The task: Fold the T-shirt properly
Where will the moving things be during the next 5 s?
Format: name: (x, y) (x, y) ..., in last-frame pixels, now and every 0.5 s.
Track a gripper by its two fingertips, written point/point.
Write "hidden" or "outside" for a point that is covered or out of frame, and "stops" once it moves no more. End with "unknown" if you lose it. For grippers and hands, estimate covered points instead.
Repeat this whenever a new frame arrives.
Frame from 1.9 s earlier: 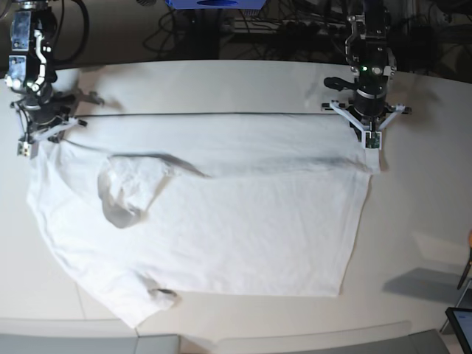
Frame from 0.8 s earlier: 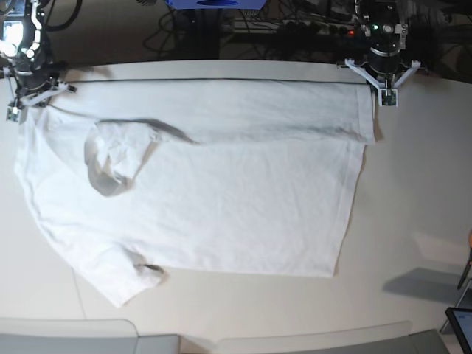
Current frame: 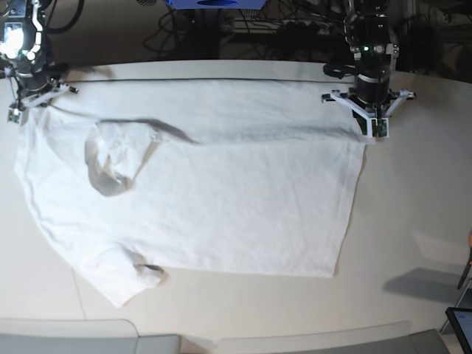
white T-shirt: (192, 178) (194, 175) (195, 171) stops
robot's left gripper: (360, 126)/(360, 126) (348, 110)/(348, 110) (349, 102)/(349, 102) (352, 114)/(352, 114) (395, 161)/(395, 162) (405, 186)/(405, 186) (406, 195)/(406, 195) (400, 198)/(400, 198) (403, 195)/(402, 196) (406, 195)/(397, 198) (411, 226)/(373, 237)
robot's right gripper: (53, 102)/(53, 102) (53, 101)/(53, 101) (53, 96)/(53, 95) (36, 111)/(35, 110) (22, 186)/(16, 183) (37, 246)/(29, 243) (56, 256)/(31, 244) (65, 249)/(40, 237) (75, 241)/(50, 229) (68, 232)/(66, 231) (68, 232)/(67, 231)

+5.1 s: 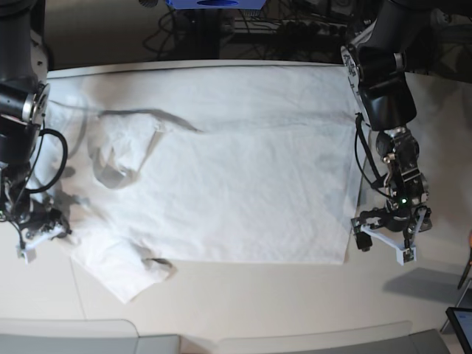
white T-shirt: (196, 168) (196, 168) (196, 168) (196, 168) (196, 168) (195, 170) (195, 170) (192, 171) (186, 162) (178, 152) (178, 151)
robot's left gripper: (400, 232)/(363, 242) (377, 253)/(342, 266) (353, 250)/(318, 262) (344, 252)/(323, 260) (341, 251)/(339, 252) (341, 238)/(338, 238) (355, 250)/(353, 250) (357, 245)/(354, 245) (353, 220)/(350, 219) (341, 188)/(338, 187) (333, 175)/(330, 174)
robot's right gripper: (68, 232)/(67, 231) (68, 232)/(67, 231) (68, 232)/(67, 231) (68, 231)/(66, 230) (66, 238)/(64, 237) (64, 252)/(62, 251) (58, 255)/(56, 254) (48, 251)/(47, 250) (43, 243)/(41, 243) (40, 222)/(39, 221) (42, 208)/(40, 207)

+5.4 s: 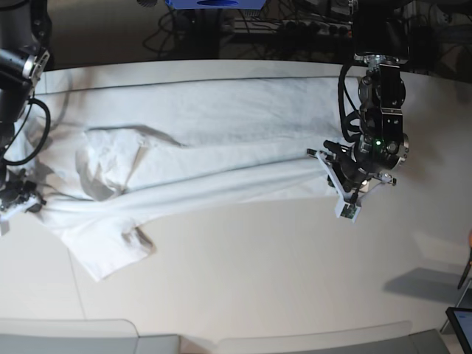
robot's right gripper: (42, 208)/(40, 207) (41, 206)/(39, 205) (32, 209)/(20, 201) outside (63, 279)/(45, 271) (94, 267)/(75, 260) (93, 260)/(74, 255) (112, 260)/(91, 257) (100, 253)/(99, 253) (108, 259)/(106, 259) (126, 264)/(97, 261)

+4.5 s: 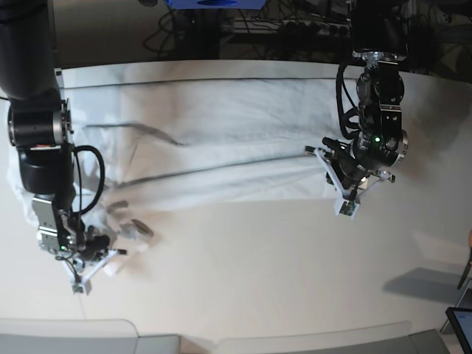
white T-shirt: (175, 148) (175, 148) (176, 149) (176, 148) (175, 148) (177, 145) (180, 142) (182, 139) stops
robot's left gripper: (332, 173)/(329, 172) (332, 174)/(329, 172) (333, 179)/(330, 178) (333, 177)/(330, 176) (332, 177)/(329, 176) (334, 181)/(331, 179) (333, 173)/(330, 171) (340, 173)/(337, 171) (335, 171)/(332, 170) (334, 173)/(332, 171) (335, 165)/(333, 163)
robot's right gripper: (108, 259)/(106, 259) (126, 264)/(97, 261) (124, 252)/(121, 252) (99, 249)/(98, 249) (87, 258)/(86, 257) (66, 214)/(65, 214) (81, 178)/(80, 178) (62, 156)/(61, 156) (83, 133)/(83, 133) (89, 113)/(89, 112) (102, 107)/(101, 106)

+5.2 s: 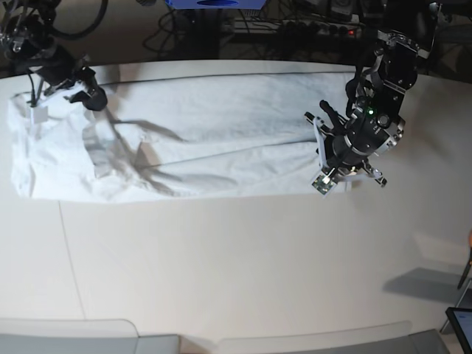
white T-shirt: (184, 137) (184, 137) (184, 137) (184, 137) (184, 137) (184, 137) (184, 138) (184, 145) stops
robot's left gripper: (328, 161)/(325, 158) (333, 162)/(330, 159) (331, 156)/(320, 142) (357, 176)/(343, 165) (361, 149)/(347, 139) (342, 119)/(342, 119) (327, 118)/(326, 117) (323, 147)/(322, 146) (332, 165)/(332, 165) (362, 159)/(361, 159) (366, 158)/(366, 158)
robot's right gripper: (107, 106)/(107, 106) (108, 106)/(107, 105) (108, 109)/(106, 107) (94, 109)/(92, 106) (57, 107)/(55, 104) (22, 127)/(21, 127) (47, 124)/(47, 124) (46, 151)/(46, 151) (61, 181)/(57, 182) (104, 193)/(79, 209) (87, 186)/(65, 196)

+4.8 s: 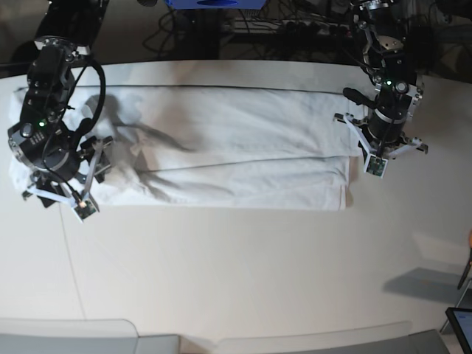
white T-shirt: (184, 147) (184, 147) (184, 147) (182, 147) (168, 146) (154, 146) (148, 145) stops
robot's left gripper: (368, 158)/(367, 158) (362, 158)/(362, 158) (354, 160)/(354, 160) (357, 164)/(356, 164) (379, 164)/(379, 164) (378, 164)/(378, 164) (376, 164)/(376, 164) (375, 162)/(374, 162) stops
robot's right gripper: (101, 178)/(74, 194) (90, 186)/(70, 195) (55, 162)/(55, 163) (74, 144)/(73, 144) (40, 142)/(39, 142) (20, 144)/(20, 144) (18, 172)/outside (57, 158)/(33, 165) (64, 155)/(42, 158) (79, 156)/(57, 160) (79, 154)/(79, 154)

